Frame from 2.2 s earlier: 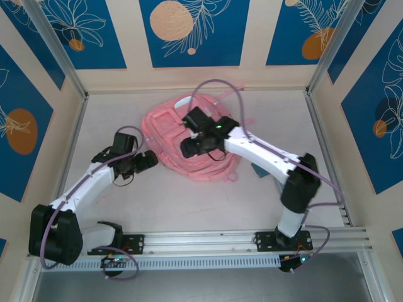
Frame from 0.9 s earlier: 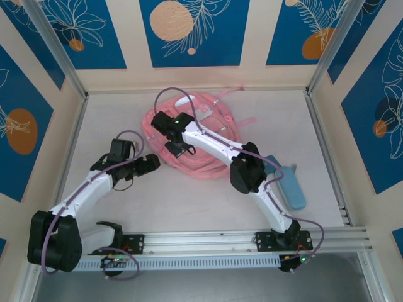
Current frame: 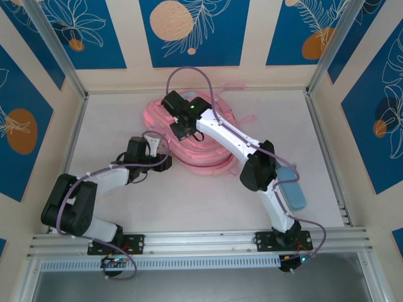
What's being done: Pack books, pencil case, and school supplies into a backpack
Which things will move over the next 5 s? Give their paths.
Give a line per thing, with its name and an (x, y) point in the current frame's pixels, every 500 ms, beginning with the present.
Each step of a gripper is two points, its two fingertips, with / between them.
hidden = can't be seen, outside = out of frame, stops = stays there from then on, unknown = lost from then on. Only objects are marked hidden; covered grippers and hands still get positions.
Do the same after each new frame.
robot's left gripper: (163, 157)/(171, 159) (169, 151)/(173, 153) (172, 154)/(172, 154) (178, 160)/(178, 160) (190, 171)/(190, 171) (165, 164)/(177, 167) (169, 163)/(179, 168) (178, 154)/(182, 156) (181, 158)/(181, 158) (190, 165)/(190, 165) (205, 170)/(205, 170)

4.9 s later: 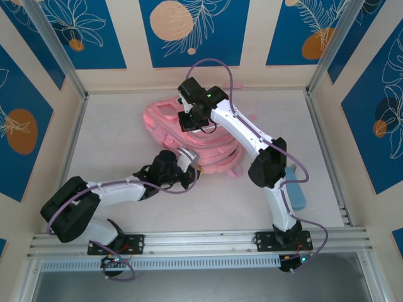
robot's left gripper: (202, 170)/(202, 170) (200, 172)/(208, 178) (177, 169)/(192, 171) (183, 160)/(196, 155) (190, 154)/(196, 150) (197, 145)/(197, 145) (199, 134)/(199, 134) (198, 131)/(198, 131) (196, 132)/(196, 132) (190, 139)/(190, 139) (168, 140)/(177, 135)
robot's right gripper: (187, 124)/(189, 124) (190, 129)/(194, 129) (205, 136)/(221, 136) (222, 146)/(237, 149) (224, 153)/(239, 157) (217, 163)/(230, 163) (209, 166)/(218, 165) (208, 163)/(214, 163) (211, 163)/(212, 163) (226, 163)/(227, 163) (213, 164)/(214, 164)

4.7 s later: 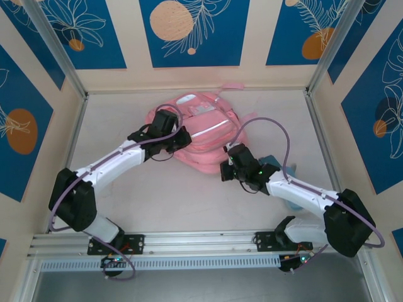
pink backpack: (197, 131) (190, 132) (185, 130) (185, 131) (185, 131) (184, 133) (179, 134) (177, 135) (176, 137) (176, 139) (177, 144)
robot's left gripper: (188, 138)/(188, 138) (155, 152)/(166, 145) (156, 164)/(165, 154) (161, 156)/(166, 150) (162, 154)/(162, 154) (151, 159)/(158, 153) (145, 164)/(157, 154) (154, 164)/(155, 162) (153, 166)/(153, 166) (150, 169)/(150, 169) (152, 176)/(157, 174)
robot's right gripper: (226, 162)/(227, 162) (196, 163)/(197, 163) (176, 160)/(176, 160) (177, 162)/(178, 162) (193, 162)/(193, 162) (205, 159)/(206, 159) (173, 165)/(174, 165) (171, 167)/(172, 167) (202, 163)/(202, 163) (219, 152)/(219, 152) (222, 147)/(229, 148)

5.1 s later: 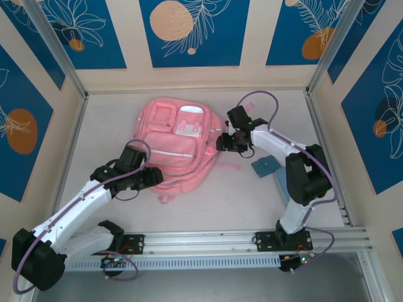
robot's left gripper: (150, 179)/(159, 176) (170, 162)/(185, 166) (186, 153)/(195, 159) (183, 157)/(191, 164) (186, 153)/(186, 153) (180, 153)/(181, 153) (182, 153)/(182, 153) stops
robot's right gripper: (223, 145)/(233, 146) (229, 140)/(250, 144) (234, 143)/(255, 149) (233, 143)/(254, 149) (228, 144)/(246, 150) (208, 134)/(220, 140) (202, 135)/(212, 143) (203, 141)/(210, 148) (207, 143)/(210, 145) (210, 144)/(210, 144) (207, 152)/(207, 152)

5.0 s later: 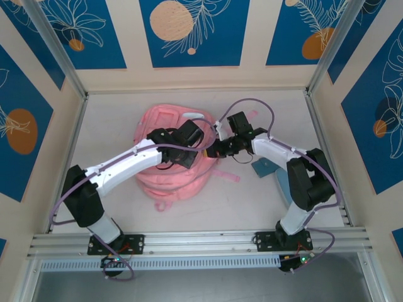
pink backpack: (176, 151) (178, 150) (178, 150) (178, 150) (178, 150) (179, 150) (183, 148) (188, 146) stops
robot's left gripper: (184, 155)/(184, 155) (188, 153)/(189, 153) (187, 152)/(187, 152) (187, 152)/(187, 152) (187, 152)/(187, 152) (189, 153)/(190, 153) (187, 144)/(200, 148) (191, 149)/(201, 156) (197, 154)/(198, 155) (199, 154)/(199, 154) (202, 151)/(202, 151)
robot's right gripper: (206, 152)/(207, 152) (205, 160)/(211, 160) (207, 146)/(216, 146) (210, 149)/(215, 148) (209, 150)/(209, 150) (205, 164)/(205, 164) (220, 152)/(220, 152) (225, 147)/(225, 147) (225, 148)/(226, 148) (216, 162)/(217, 162) (206, 168)/(206, 168)

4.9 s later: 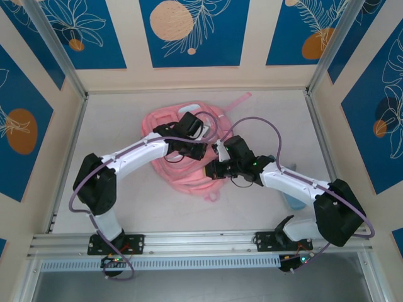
pink backpack: (189, 145) (189, 146) (189, 146) (187, 146) (182, 145) (181, 145) (185, 145) (189, 144) (194, 144) (197, 143) (198, 142)
robot's left gripper: (202, 152)/(202, 152) (201, 148)/(201, 148) (199, 148)/(199, 148) (186, 148)/(195, 149) (183, 168)/(193, 168) (188, 165)/(195, 164) (189, 166)/(191, 166) (181, 170)/(181, 170) (178, 169)/(178, 169) (199, 164)/(199, 164) (196, 165)/(196, 165)
robot's right gripper: (206, 167)/(206, 167) (215, 153)/(224, 156) (216, 138)/(225, 147) (201, 136)/(208, 145) (194, 138)/(197, 141) (194, 138)/(197, 141) (194, 139)/(197, 142) (201, 140)/(203, 143) (213, 136)/(216, 141) (212, 136)/(216, 144) (216, 143)/(217, 145)

